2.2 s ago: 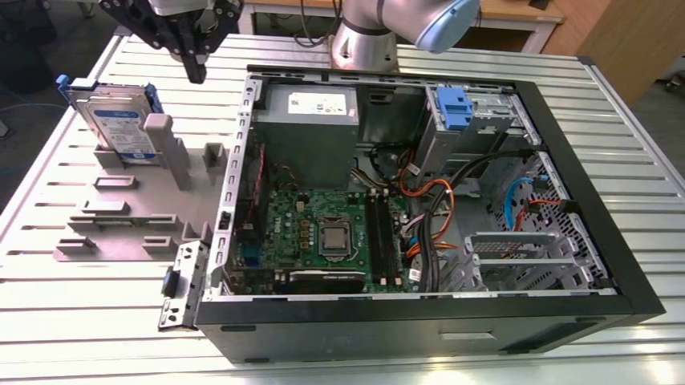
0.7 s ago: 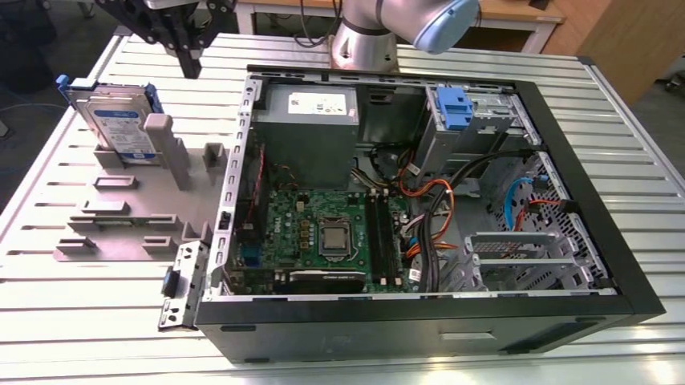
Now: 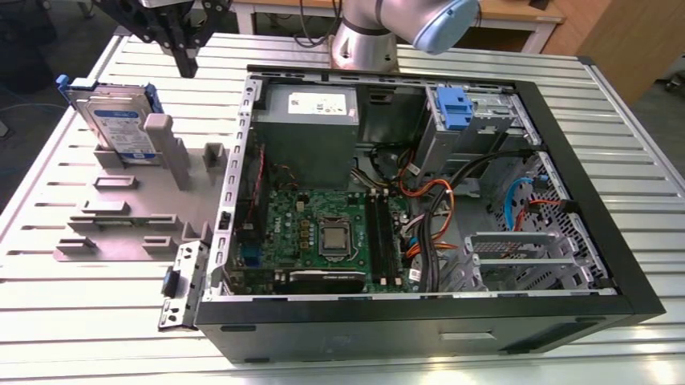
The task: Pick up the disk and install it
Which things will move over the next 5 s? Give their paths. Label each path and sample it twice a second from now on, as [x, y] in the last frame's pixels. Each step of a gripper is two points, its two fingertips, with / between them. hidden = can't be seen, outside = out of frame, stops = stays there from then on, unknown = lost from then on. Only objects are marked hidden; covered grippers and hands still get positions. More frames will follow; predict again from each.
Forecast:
gripper: [194, 74]/[193, 73] [191, 73]/[191, 73] [189, 73]/[189, 73] [187, 73]/[187, 73] [186, 73]/[185, 73] [184, 73]/[183, 73] [180, 71]/[180, 71] [178, 70]/[177, 70] [176, 67]/[176, 67] [171, 64]/[170, 64] [164, 63]/[163, 63]

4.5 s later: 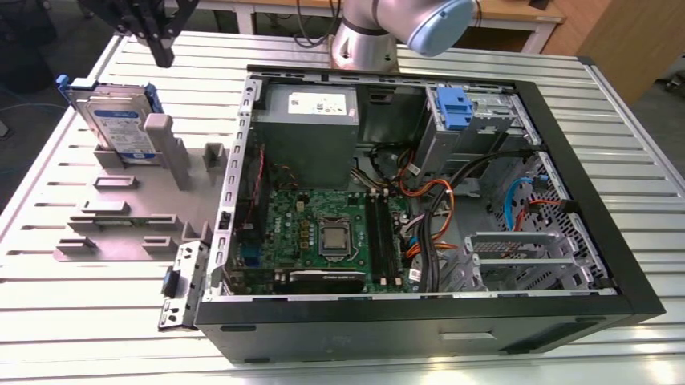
gripper: [171, 64]/[170, 64] [164, 63]/[163, 63] [158, 63]/[158, 63] [154, 63]/[153, 63] [149, 63]/[148, 63] [143, 62]/[143, 62] [138, 61]/[137, 61] [135, 59]/[134, 59] [132, 60]/[131, 60] [128, 59]/[127, 59] [119, 59]/[119, 59]

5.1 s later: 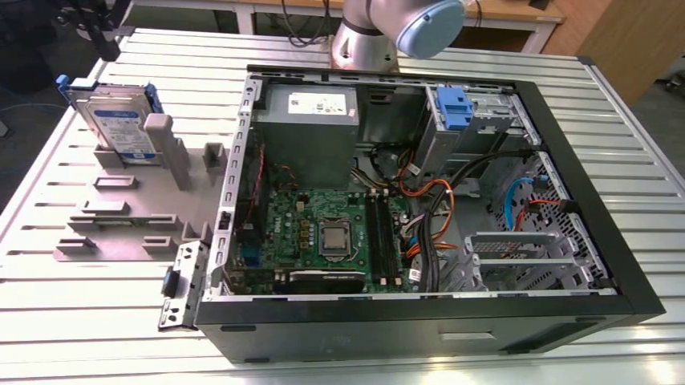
gripper: [117, 59]/[117, 59] [103, 58]/[103, 58] [97, 57]/[96, 57] [90, 57]/[90, 57] [82, 57]/[81, 57] [76, 57]/[75, 57] stops

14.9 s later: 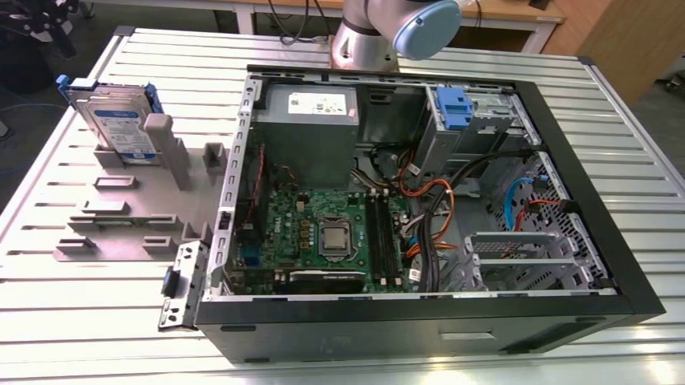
gripper: [73, 56]/[72, 56] [72, 56]/[72, 56] [72, 56]/[72, 56] [72, 56]/[71, 56] [72, 56]/[71, 56] [71, 56]/[71, 57] [70, 58]/[70, 58] [72, 61]/[71, 61] [76, 63]/[72, 68] [83, 64]/[71, 79] [88, 65]/[71, 87]

